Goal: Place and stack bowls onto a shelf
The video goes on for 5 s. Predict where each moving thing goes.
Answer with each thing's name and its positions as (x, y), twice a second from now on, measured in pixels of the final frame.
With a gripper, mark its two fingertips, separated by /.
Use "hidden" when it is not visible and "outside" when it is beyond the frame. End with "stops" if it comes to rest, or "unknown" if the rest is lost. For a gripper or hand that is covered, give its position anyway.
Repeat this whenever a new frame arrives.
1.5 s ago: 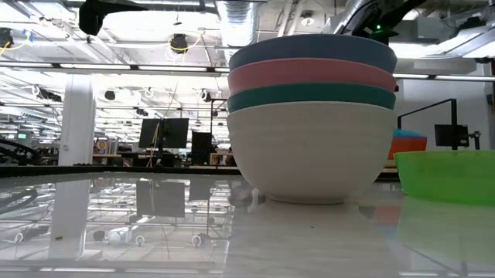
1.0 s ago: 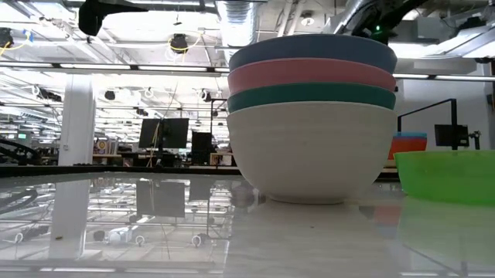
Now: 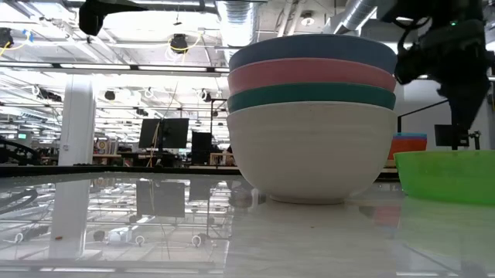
translucent green bowl: (455, 177) (445, 152) (434, 127) (416, 107) (380, 109) (390, 121) (394, 132) (398, 143) stops
large blue bowl: (312, 89) (312, 89) (312, 89) (312, 89) (312, 89) (312, 89) (312, 89) (312, 89) (312, 89) (312, 89) (314, 76)
robot's left gripper: (148, 9)/outside (148, 9)/outside (148, 9)/outside (148, 9)/outside (147, 14)/outside (146, 17)/outside (146, 17)/outside (146, 16)/outside (146, 16)/outside (146, 19)/outside (145, 22)/outside
robot's right gripper: (459, 123)/(464, 129) (465, 162)/(466, 164) (455, 159)/(455, 159) (401, 98)/(401, 99) (387, 101)/(388, 101) (398, 113)/(399, 113) (389, 115)/(394, 113) (357, 95)/(362, 99) (322, 59)/(324, 67) (311, 61)/(309, 69) (299, 92)/(298, 98)

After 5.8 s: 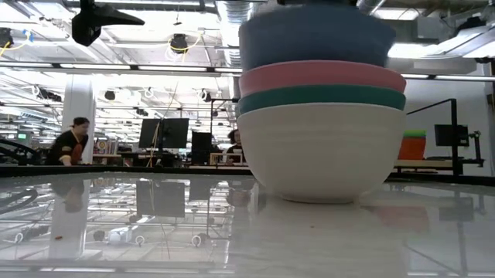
large blue bowl: (316, 56) (293, 75) hidden hidden hidden hidden hidden hidden hidden hidden hidden
pink bowl: (322, 112) (322, 112) (322, 112) (322, 112) (322, 112) (322, 112) (322, 112) (322, 112) (324, 108) (331, 75) (312, 36)
teal bowl: (321, 134) (321, 134) (321, 134) (321, 134) (321, 134) (321, 134) (321, 134) (321, 134) (323, 133) (336, 132) (336, 132)
white bowl: (321, 152) (321, 152) (321, 152) (321, 152) (321, 152) (321, 152) (321, 152) (321, 152) (323, 152) (335, 152) (335, 152)
robot's right gripper: (303, 68)/(303, 69) (304, 63)/(304, 64) (332, 101)/(332, 101) (320, 134)/(320, 134) (318, 122)/(325, 124) (312, 47)/(316, 56) (317, 53)/(315, 62) (302, 87)/(301, 94) (306, 111)/(305, 113) (316, 83)/(315, 84) (321, 56)/(321, 57)

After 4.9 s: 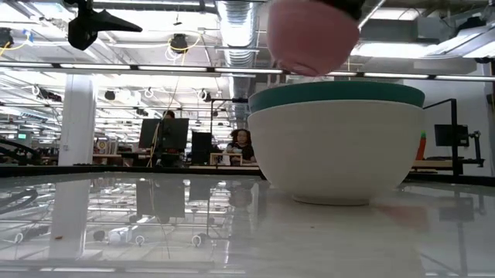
robot's right gripper: (316, 52)/(316, 52) (324, 90)/(325, 91) (325, 116)/(326, 116) (322, 115)/(327, 117) (319, 88)/(322, 90) (321, 114)/(321, 114) (319, 119)/(319, 120) (304, 66)/(304, 69) (323, 89)/(319, 98) (310, 111)/(307, 118) (316, 130)/(315, 131)

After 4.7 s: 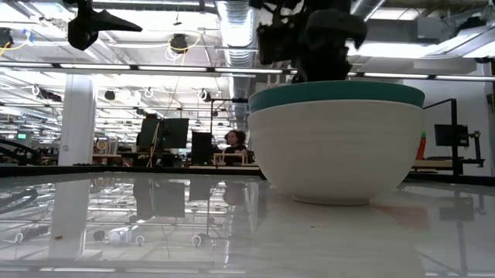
teal bowl: (336, 132) (351, 132) (354, 129) (338, 112) (317, 59) (300, 73) (311, 110) (311, 124) stops
white bowl: (335, 152) (350, 152) (353, 151) (338, 138) (315, 153) stops
robot's right gripper: (311, 126)/(307, 131) (321, 126)/(320, 127) (324, 124)/(319, 128) (321, 115)/(320, 115) (311, 71)/(312, 72) (318, 73)/(319, 74) (330, 108)/(331, 109) (330, 119)/(332, 120) (324, 89)/(332, 94) (326, 63)/(332, 71) (328, 113)/(331, 118)

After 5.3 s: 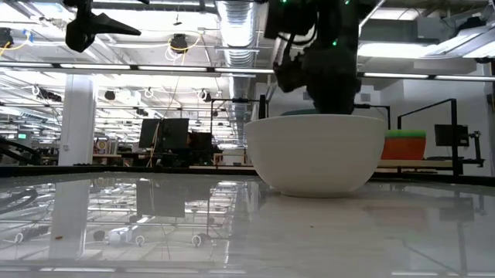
white bowl: (316, 155) (328, 94) (306, 66) (312, 106) (312, 119) stops
robot's left gripper: (141, 32)/(149, 5) (141, 32)/(149, 5) (141, 32)/(149, 6) (141, 33)/(149, 7) (141, 33)/(149, 7) (141, 31)/(149, 5) (139, 35)/(147, 13) outside outside (140, 45)/(128, 16) (128, 37)/(113, 8)
robot's right gripper: (328, 145)/(330, 147) (327, 107)/(327, 107) (325, 67)/(326, 67) (330, 98)/(330, 99) (329, 110)/(331, 111) (326, 73)/(332, 77) outside outside outside/(409, 8) (399, 29)/(393, 40) (391, 64)/(385, 74)

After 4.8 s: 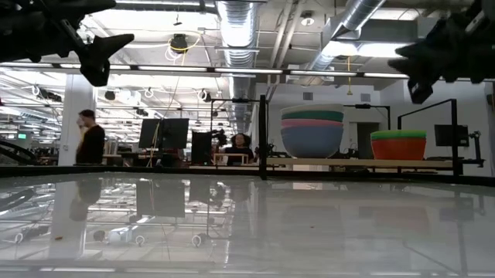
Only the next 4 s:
robot's left gripper: (132, 36)/(117, 7) (126, 51)/(114, 23) (129, 67)/(122, 44) (129, 73)/(122, 53) stops
robot's right gripper: (393, 51)/(387, 62) (395, 68)/(388, 78) (389, 73)/(384, 81) stops

